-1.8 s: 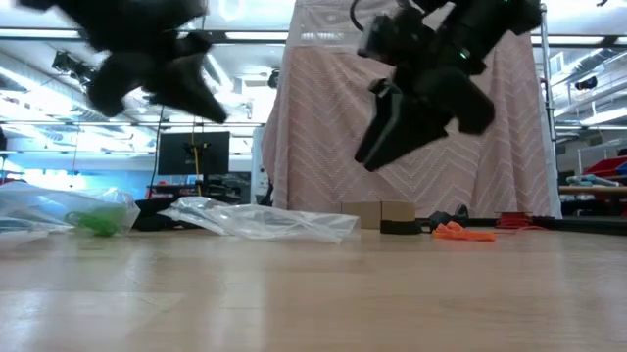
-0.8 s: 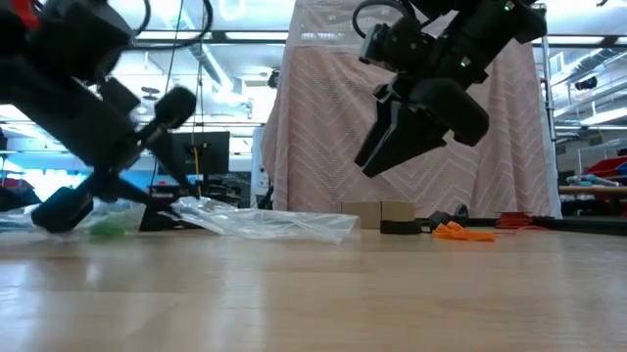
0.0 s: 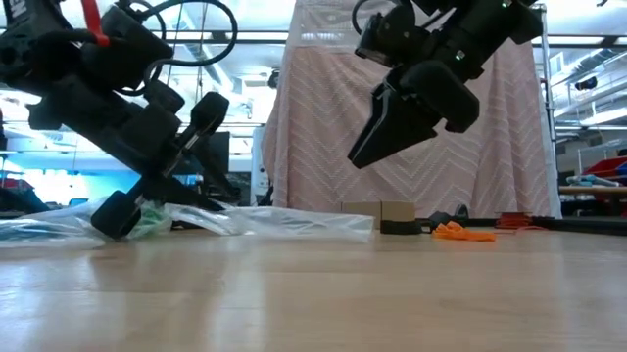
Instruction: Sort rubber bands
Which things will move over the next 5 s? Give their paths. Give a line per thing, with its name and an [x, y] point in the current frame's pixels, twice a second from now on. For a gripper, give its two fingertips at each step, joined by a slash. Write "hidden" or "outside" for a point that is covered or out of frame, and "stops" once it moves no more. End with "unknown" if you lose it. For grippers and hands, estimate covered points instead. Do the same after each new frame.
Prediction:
empty clear zip bag: [297, 222] [315, 214] [315, 219] [314, 225] [313, 226] [313, 226] [315, 226] [323, 226] [333, 227] stops
empty clear zip bag: [227, 219] [238, 217] [238, 217] [238, 217] [238, 217] [238, 218] [240, 219] [247, 220] [254, 219] stops
clear bag with green rubber bands: [106, 217] [120, 214] [121, 215] [122, 217] [123, 218] [126, 218] [130, 218] [137, 218] [144, 217] [148, 218] [152, 218]
robot's left gripper: [232, 212]/[220, 226] [257, 198]/[257, 198] [256, 158]/[256, 158] [249, 179]/[248, 181] [249, 208]/[247, 210] [252, 217]/[247, 224] [254, 219]/[240, 235] [271, 224]/[261, 235] [269, 227]/[269, 228] [278, 176]/[278, 176] [267, 184]/[269, 182]
robot's right gripper: [355, 164]/[351, 158] [363, 171]/[360, 164] [411, 212]/[403, 200] [410, 227]/[398, 210] [397, 233]/[386, 215] [391, 229]/[380, 210] [381, 222]/[371, 202] [377, 218]/[368, 199] [382, 191]/[380, 175] [402, 233]/[398, 224] [408, 238]/[402, 231]

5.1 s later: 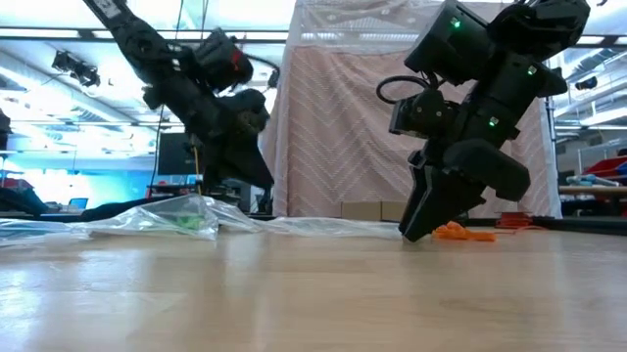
empty clear zip bag: [331, 227] [333, 227] [335, 227] [327, 186] [318, 145] [321, 85] [321, 41] [315, 20] [311, 16] [313, 9] [313, 8]
robot's left gripper: [269, 189]/[271, 186] [271, 228]/[280, 216] [286, 237]/[295, 225] [307, 182]/[307, 182] [321, 92]/[321, 91] [311, 16]/[311, 16] outside outside outside outside outside
robot's right gripper: [408, 238]/[402, 231] [405, 228]/[400, 223] [399, 224]/[395, 219] [392, 176]/[389, 170] [427, 124]/[425, 114] [409, 114]/[413, 101] [374, 84]/[379, 75] [354, 41]/[358, 35] [346, 24]/[350, 17] [326, 27]/[330, 19] [331, 13]/[336, 6]

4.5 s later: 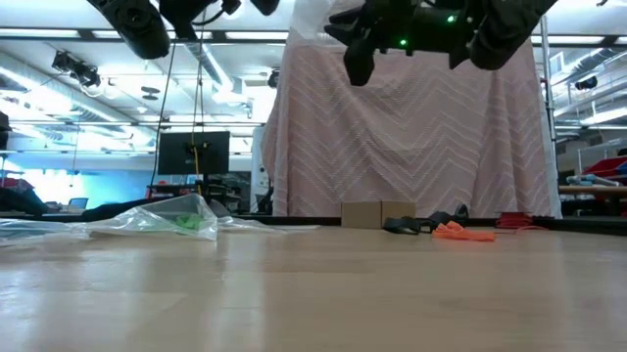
empty clear zip bag: [313, 9] [313, 8] [316, 9] [320, 9] [324, 10] [329, 12] [323, 42] [316, 72] [307, 99] [295, 123] [299, 103]
robot's left gripper: outside outside outside outside outside outside outside [312, 48]/[312, 48] [306, 99]/[306, 99] [269, 108]/[269, 107] [268, 88]/[268, 87]
robot's right gripper: [326, 27]/[330, 19] [331, 13]/[336, 6] outside outside [335, 4]/outside [337, 5]/[337, 5] [334, 20]/[334, 20] [326, 80]/[326, 80] [321, 96]/[321, 96] [324, 103]/[324, 103] [317, 79]/[317, 79]

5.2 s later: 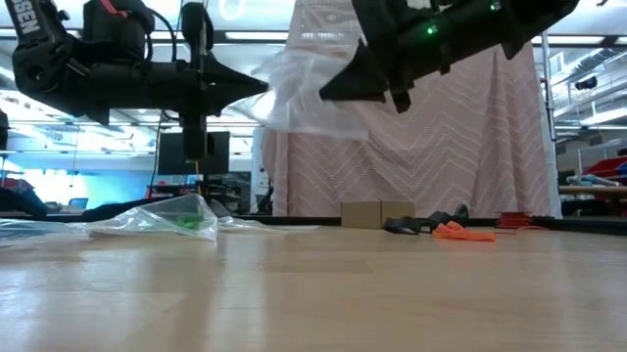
empty clear zip bag: [301, 95] [294, 118] [285, 133] [250, 153] [257, 147] [257, 91] [275, 54] [282, 39] [287, 37] [291, 41] [289, 47]
robot's left gripper: [267, 86]/[267, 85] [243, 115]/[243, 114] [245, 105]/[245, 104] [246, 102]/[246, 101] [246, 91]/[246, 91] [250, 37]/[250, 37] outside outside outside outside outside
robot's right gripper: [321, 95]/[321, 95] [328, 109]/[328, 109] [319, 89]/[324, 95] [319, 81]/[323, 86] [335, 115]/[338, 116] [330, 115]/[335, 111] [311, 101]/[319, 95] [304, 59]/[313, 53] [306, 31]/[316, 25] [306, 4]/[310, 1] [305, 3]/[310, 1]

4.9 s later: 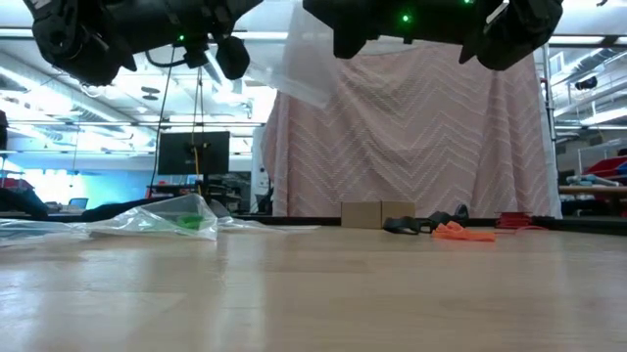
empty clear zip bag: [290, 47] [283, 45] [277, 44] [280, 35] [283, 22] [284, 18] [286, 16] [291, 14] [289, 31] [284, 54] [280, 76]
robot's left gripper: outside outside outside outside outside outside outside outside [271, 13]/[271, 12] [264, 57]/[264, 56] [264, 85]/[265, 85]
robot's right gripper: [305, 3]/[310, 0] [306, 15]/[310, 13] [308, 32]/[312, 29] [307, 38]/[311, 35] [307, 53]/[313, 48] [309, 22]/[316, 18] [311, 5]/[316, 2] outside [323, 2]/[323, 2] [306, 47]/[306, 46] [307, 60]/[307, 60]

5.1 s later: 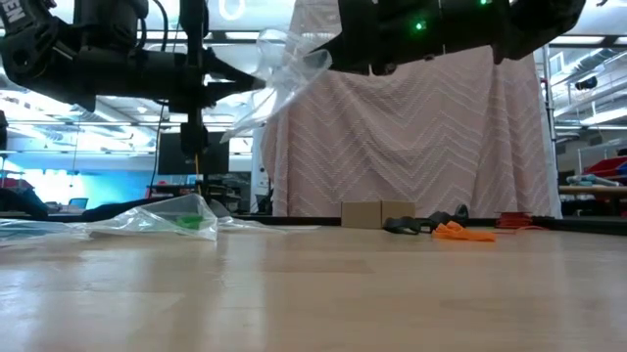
empty clear zip bag: [279, 80] [288, 62] [287, 67] [277, 81] [275, 106] [273, 132] [283, 150] [286, 173] [282, 176] [279, 180] [276, 182]
robot's left gripper: [265, 84]/[265, 83] [287, 54]/[287, 54] [294, 70]/[294, 69] [295, 73]/[295, 72] [279, 110]/[279, 110] [266, 113]/[266, 112] [260, 126]/[260, 116] [232, 171]/[237, 158] [224, 177]/[230, 164] [221, 166]/[226, 159] [198, 211]/[201, 216]
robot's right gripper: [306, 61]/[306, 61] [300, 58]/[300, 58] [293, 66]/[293, 66] [286, 63]/[286, 63] [305, 95]/[305, 95] [314, 123]/[314, 123] [319, 133]/[319, 133] [322, 143]/[322, 143] [317, 144]/[317, 144] [307, 143]/[307, 143] [313, 147]/[313, 147]

